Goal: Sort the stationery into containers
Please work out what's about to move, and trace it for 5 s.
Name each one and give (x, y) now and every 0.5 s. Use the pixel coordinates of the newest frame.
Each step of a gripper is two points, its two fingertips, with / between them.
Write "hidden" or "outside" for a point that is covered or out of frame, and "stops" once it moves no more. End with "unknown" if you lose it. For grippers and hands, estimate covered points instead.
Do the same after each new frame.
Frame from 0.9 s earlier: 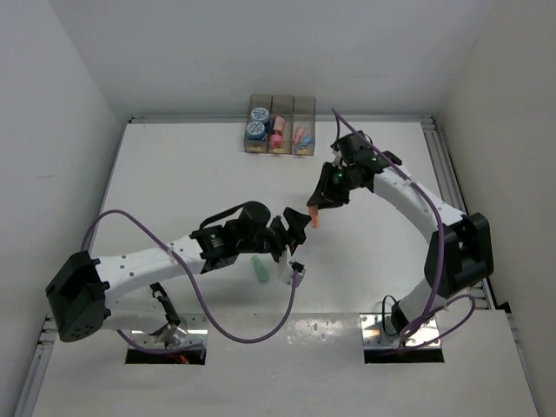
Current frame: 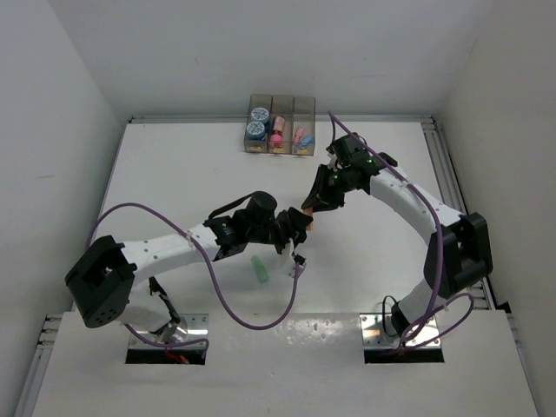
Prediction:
orange highlighter: (309, 218) (308, 217) (298, 155) (307, 108) (308, 123) (301, 134) stops
robot's left gripper: (313, 219)/(307, 229) (312, 222)/(310, 225) (297, 160)/(296, 164) (316, 95)/(318, 99) (308, 116)/(309, 119) (296, 107)/(308, 130) (263, 189)/(258, 210) (264, 258)/(251, 269) (273, 263)/(258, 273) (269, 270)/(257, 278) (297, 226)/(294, 233)
robot's right gripper: (305, 207)/(310, 209) (304, 207)/(310, 209) (351, 169)/(368, 186) (363, 185)/(378, 202) (364, 192)/(378, 210) (359, 195)/(373, 210) (353, 211)/(368, 218) (354, 223)/(370, 230) (358, 225)/(374, 232) (359, 226)/(375, 233) (359, 216)/(372, 221)

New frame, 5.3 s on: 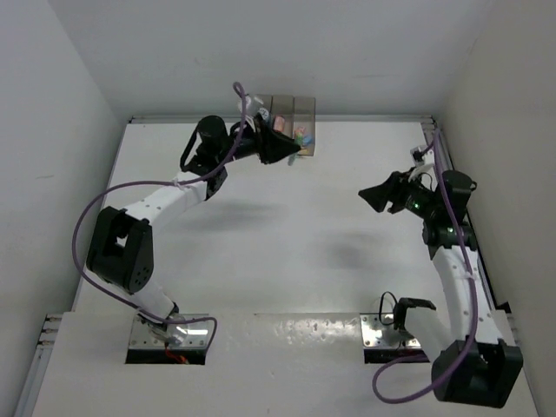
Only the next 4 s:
green highlighter: (295, 150) (297, 127) (296, 128) (296, 129) (298, 132) (312, 112) (302, 90) hidden (309, 129)
robot's left gripper: (298, 143)/(301, 147) (296, 123)/(299, 121) (294, 126)/(296, 122) (297, 129)/(300, 125) (296, 129)/(301, 122) (212, 109)/(225, 94) (171, 130)/(199, 127) (176, 150)/(204, 148) (169, 148)/(197, 146)
robot's right gripper: (360, 191)/(372, 187) (308, 165)/(321, 157) (295, 148)/(308, 142) (295, 146)/(304, 142) (300, 141)/(302, 140) (317, 125)/(319, 124) (300, 107)/(302, 107) (299, 117)/(310, 117) (303, 124)/(327, 123)

